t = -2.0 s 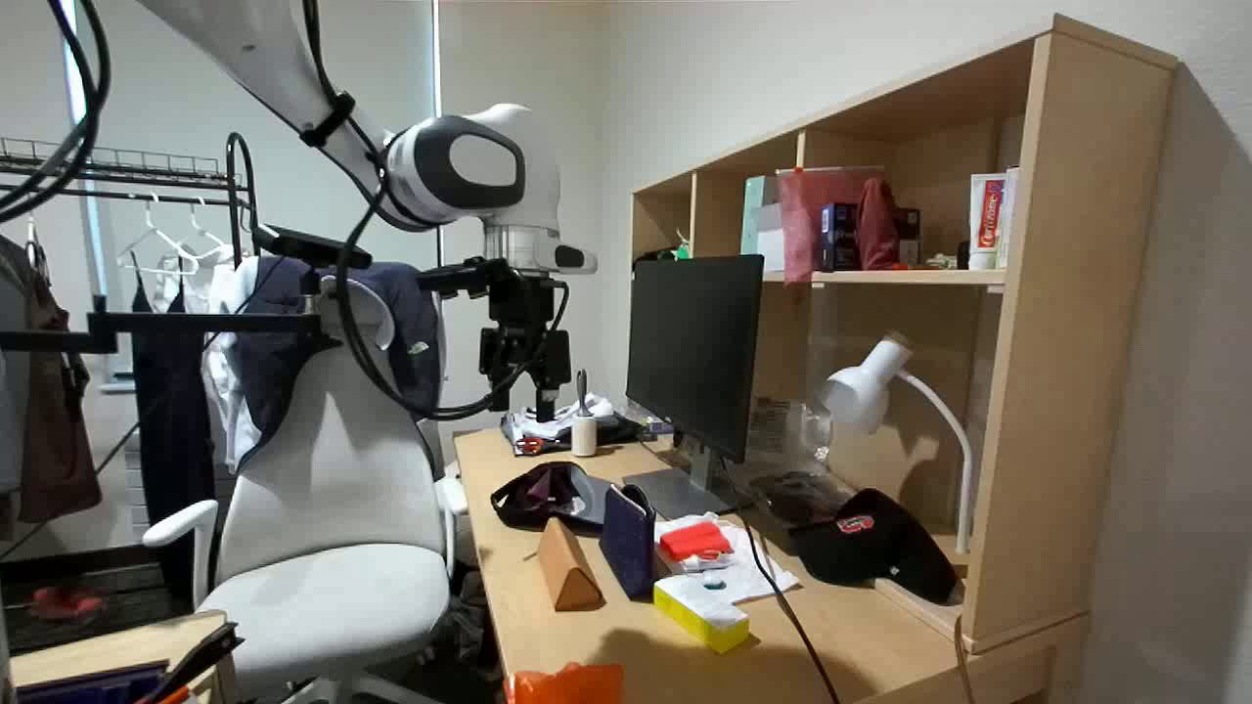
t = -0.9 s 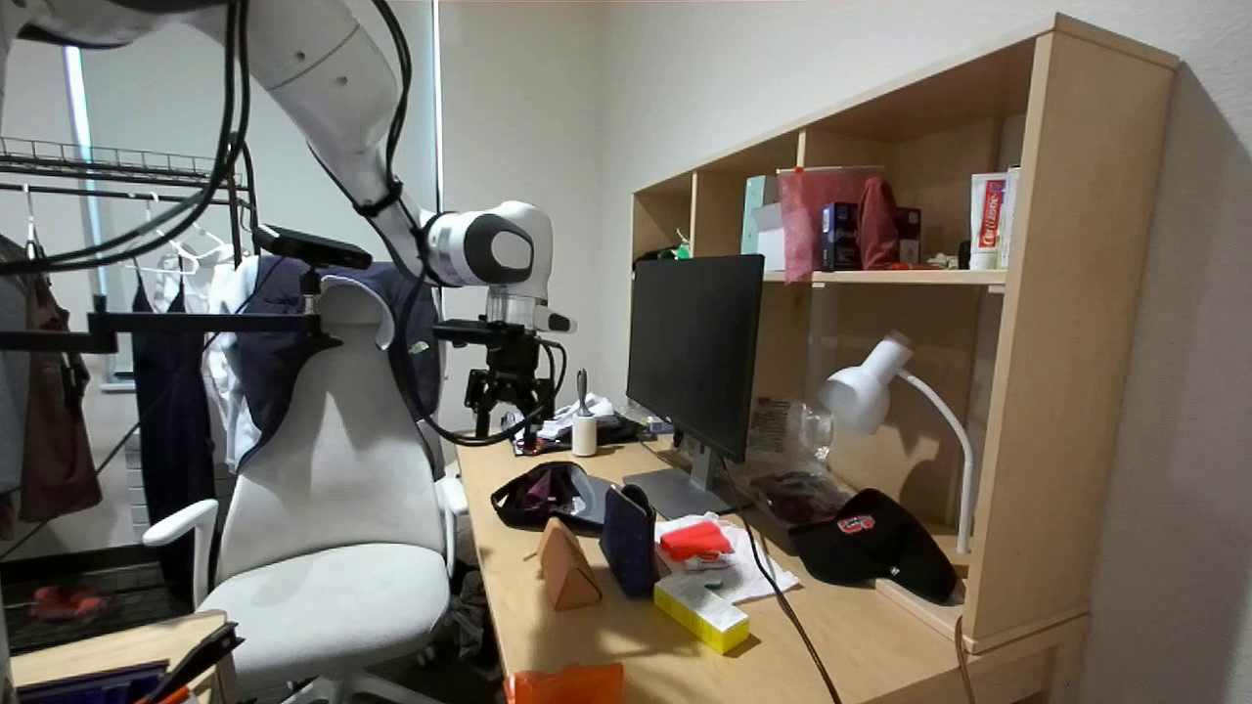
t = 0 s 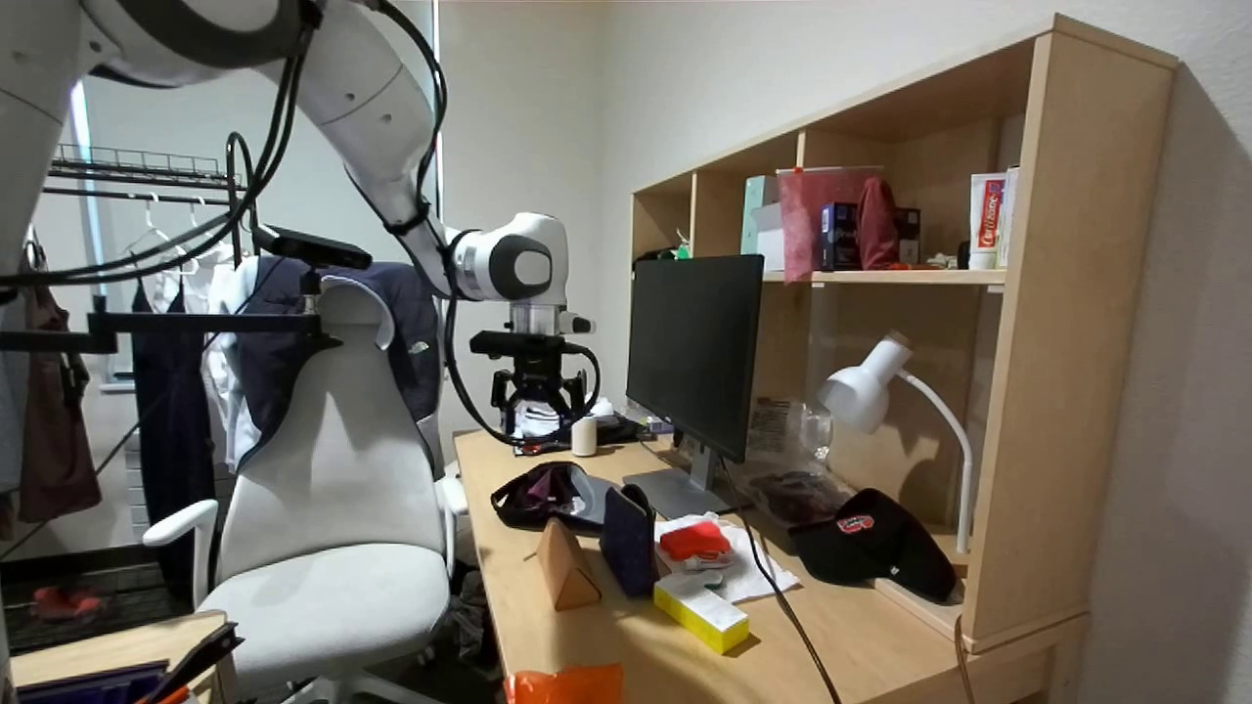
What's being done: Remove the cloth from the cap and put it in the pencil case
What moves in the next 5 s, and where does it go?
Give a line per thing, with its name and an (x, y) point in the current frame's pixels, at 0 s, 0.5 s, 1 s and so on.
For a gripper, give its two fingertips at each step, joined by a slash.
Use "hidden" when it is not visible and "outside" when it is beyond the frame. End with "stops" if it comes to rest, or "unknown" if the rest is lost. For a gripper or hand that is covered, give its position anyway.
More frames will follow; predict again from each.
gripper: (562, 441)/(514, 434) (563, 465)/(515, 460) (560, 466)/(512, 465) (554, 479)/(509, 480) (545, 506)/(509, 507) (533, 511)/(518, 511) (532, 499)/(527, 499) (544, 475)/(540, 475) (538, 480)/(534, 480) (533, 494)/(513, 492) (545, 495)/(506, 491)

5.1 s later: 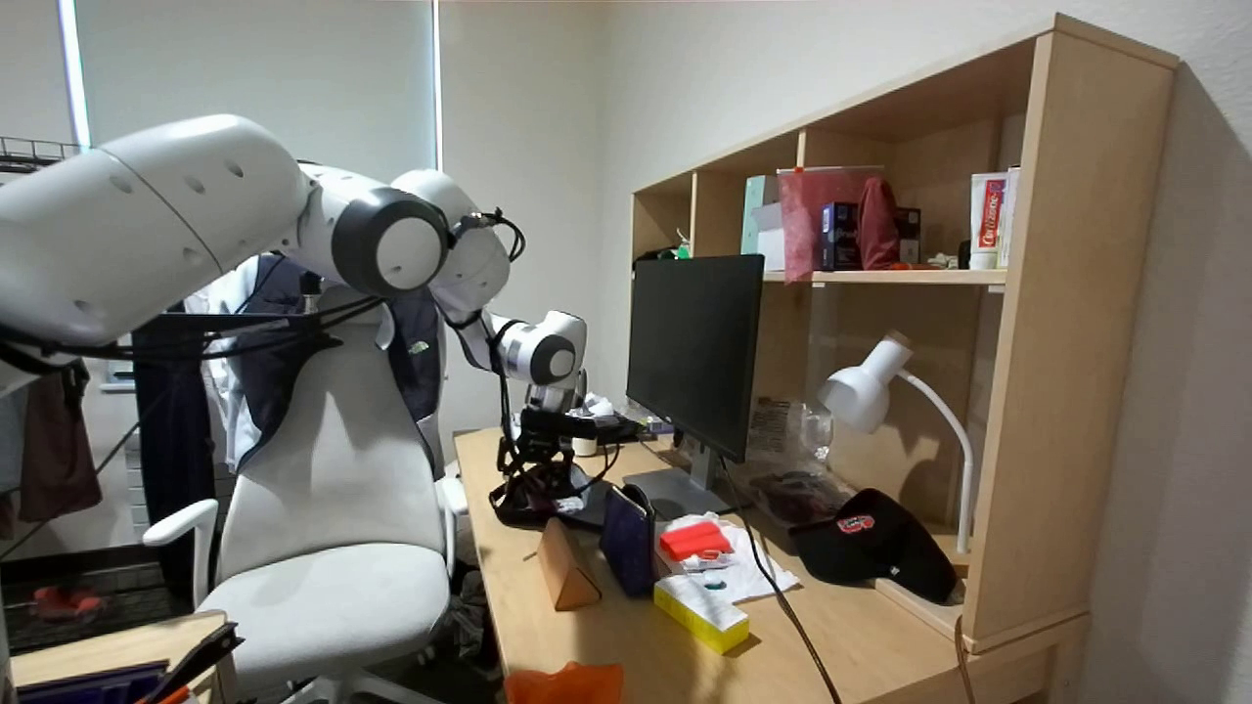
maroon cloth: (538, 493) (539, 493) (542, 495) (551, 478) (563, 459) (581, 451) (597, 468) (607, 472) (616, 476) (612, 477) (599, 476)
gripper: (546, 497)/(509, 493) (537, 503)/(524, 502) (530, 501)/(527, 501) (537, 483)/(533, 483) (556, 450)/(552, 450) (575, 442)/(571, 441) (589, 470)/(584, 470) (597, 474)/(592, 474) (605, 471)/(600, 471) (610, 479)/(605, 479) (596, 513)/(592, 512)

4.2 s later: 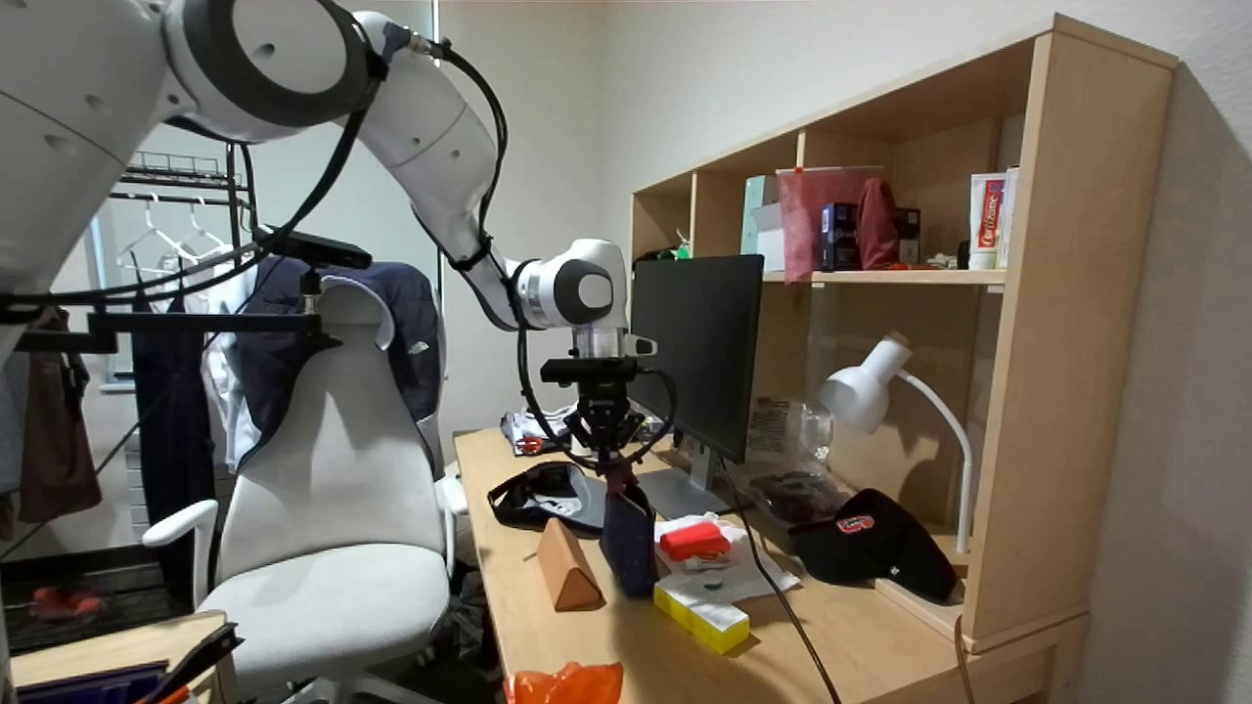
maroon cloth: (620, 477) (607, 476) (594, 476) (592, 469) (613, 450) (622, 464) (631, 481) (632, 494) stops
gripper: (609, 473)/(605, 473) (603, 494)/(599, 494) (596, 508)/(592, 508) (585, 470)/(580, 470) (613, 447)/(608, 447) (623, 463)/(618, 464) (631, 478)/(626, 479) (630, 495)/(624, 495) (643, 488)/(617, 489) (651, 465)/(603, 467) (640, 442)/(591, 444)

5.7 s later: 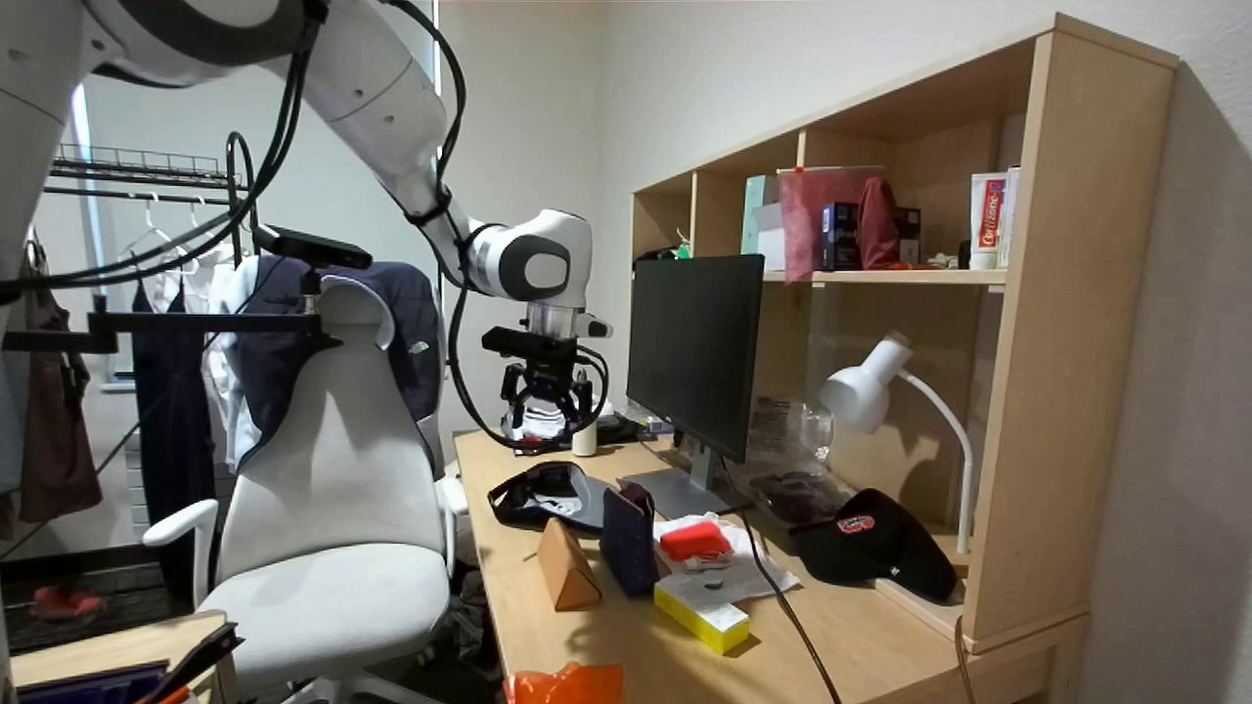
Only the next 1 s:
gripper: (567, 441)/(522, 428) (554, 440)/(512, 421) (562, 416)/(528, 400)

